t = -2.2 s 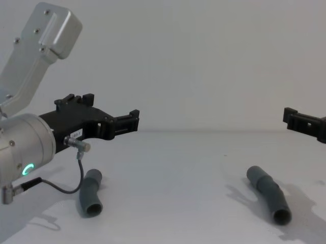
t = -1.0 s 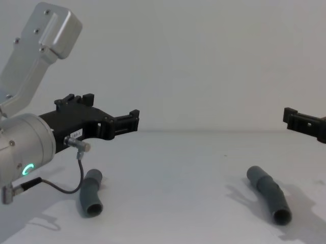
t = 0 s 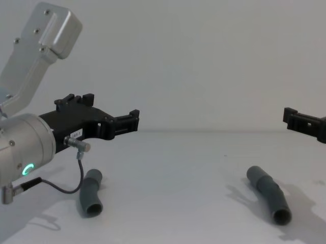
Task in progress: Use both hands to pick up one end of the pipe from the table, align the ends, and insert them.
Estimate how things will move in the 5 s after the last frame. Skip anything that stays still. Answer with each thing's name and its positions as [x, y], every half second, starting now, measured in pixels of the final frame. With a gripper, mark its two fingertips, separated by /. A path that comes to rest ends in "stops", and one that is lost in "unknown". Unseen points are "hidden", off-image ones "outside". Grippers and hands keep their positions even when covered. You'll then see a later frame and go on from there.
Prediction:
robot's left gripper: [95, 96]/[137, 113] [95, 97]/[137, 113] [97, 117]/[139, 128] [85, 143]/[129, 149] [66, 147]/[112, 151] [61, 162]/[107, 163] [60, 170]/[106, 172] [65, 160]/[108, 168] [73, 161]/[115, 169] [78, 166]/[120, 175] [80, 167]/[122, 177]

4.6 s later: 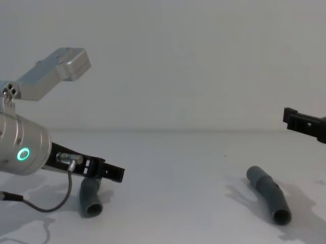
gray hose with white connector: [91, 192] [91, 192] [91, 192] [91, 192] [91, 192] [91, 192] [93, 193] [93, 194] [93, 194] [102, 180] [115, 163]
robot's left gripper: [78, 166]/[121, 175] [81, 168]/[123, 178] [80, 175]/[123, 183] [74, 173]/[118, 183] [75, 177]/[119, 184] [76, 180]/[119, 186] [85, 182]/[111, 186] [90, 183]/[105, 185] [90, 183]/[105, 185] [97, 176]/[111, 178] [114, 153]/[128, 158]

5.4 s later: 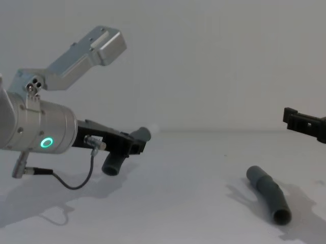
gray hose with white connector: [128, 147] [139, 137] [136, 138] [134, 140] stops
robot's left gripper: [130, 139]/[142, 145] [145, 126]/[155, 135] [144, 127]/[153, 138] [141, 129]/[150, 139] stops
robot's right gripper: [283, 112]/outside [283, 112]/outside [283, 112]/outside [283, 112]/outside [276, 126]/[322, 117] [274, 152]/[319, 142] [270, 168]/[316, 158] [257, 172]/[303, 162] [256, 176]/[302, 165] [255, 184]/[301, 171] [258, 194]/[305, 181]

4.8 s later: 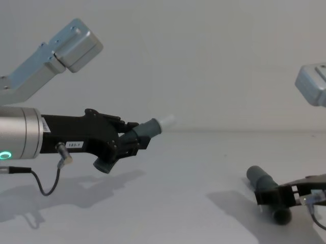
gray hose with white connector: [131, 140] [131, 140] [131, 140] [131, 140] [131, 140] [131, 140] [132, 140] [132, 138] [133, 125] [133, 110] [138, 98]
gray hose with wide socket: [270, 194] [271, 194] [275, 193] [277, 192] [279, 191] [278, 185] [271, 156] [259, 120] [252, 94] [249, 88] [249, 89]
robot's left gripper: [140, 129]/[148, 139] [140, 129]/[148, 139] [140, 129]/[148, 139] [140, 129]/[148, 139] [140, 129]/[148, 139] [140, 129]/[148, 139] [140, 129]/[148, 139] [142, 128]/[150, 139] [145, 115]/[150, 127] [144, 100]/[149, 112] [152, 87]/[154, 100]
robot's right gripper: [257, 191]/[304, 178] [259, 197]/[306, 183] [265, 197]/[301, 186] [277, 194]/[291, 190] [278, 194]/[290, 191] [277, 189]/[289, 185] [271, 160]/[283, 157] [265, 126]/[275, 124] [259, 99]/[268, 96] [260, 95]/[267, 91] [262, 99]/[268, 93]

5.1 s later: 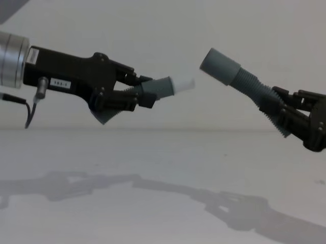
gray hose with white connector: [139, 96] [131, 89] [121, 82] [122, 82] [127, 82] [129, 84] [128, 86] [131, 87] [136, 86] [141, 86] [144, 87]
gray hose with wide socket: [249, 90] [254, 95] [262, 97] [269, 98] [262, 99] [262, 98] [264, 95] [264, 93] [262, 95] [260, 98] [259, 99]
robot's left gripper: [154, 85]/[156, 98] [151, 79]/[150, 92] [138, 75]/[136, 87] [140, 74]/[136, 87] [145, 75]/[141, 88] [148, 77]/[144, 90] [145, 80]/[142, 92] [146, 82]/[144, 94] [152, 81]/[150, 93] [157, 80]/[154, 92] [160, 81]/[157, 93]
robot's right gripper: [262, 100]/[268, 94] [264, 108]/[271, 100] [276, 109]/[282, 101] [278, 108]/[283, 98] [274, 110]/[279, 99] [272, 109]/[278, 98] [274, 105]/[280, 94] [275, 102]/[281, 90] [272, 106]/[278, 94] [270, 109]/[276, 97] [269, 111]/[275, 99]

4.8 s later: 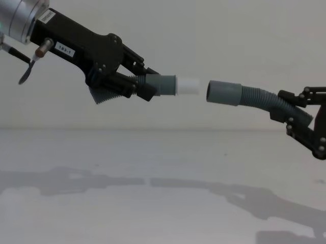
gray hose with white connector: [142, 86] [146, 87] [148, 88] [150, 89] [151, 89] [151, 89] [150, 88] [149, 88] [146, 87] [145, 87] [143, 86]
gray hose with wide socket: [259, 99] [259, 100] [258, 98] [256, 94] [254, 94] [253, 95] [252, 95] [253, 93] stops
robot's left gripper: [158, 81]/[156, 93] [162, 82]/[159, 93] [163, 82]/[160, 94] [164, 84]/[161, 95] [164, 84]/[161, 95] [166, 83]/[163, 94] [165, 82]/[162, 94] [164, 82]/[161, 94] [162, 81]/[159, 92] [159, 80]/[157, 92] [158, 79]/[156, 91]
robot's right gripper: [270, 110]/[276, 98] [269, 110]/[274, 99] [269, 108]/[274, 97] [266, 105]/[272, 93] [262, 103]/[268, 91] stops

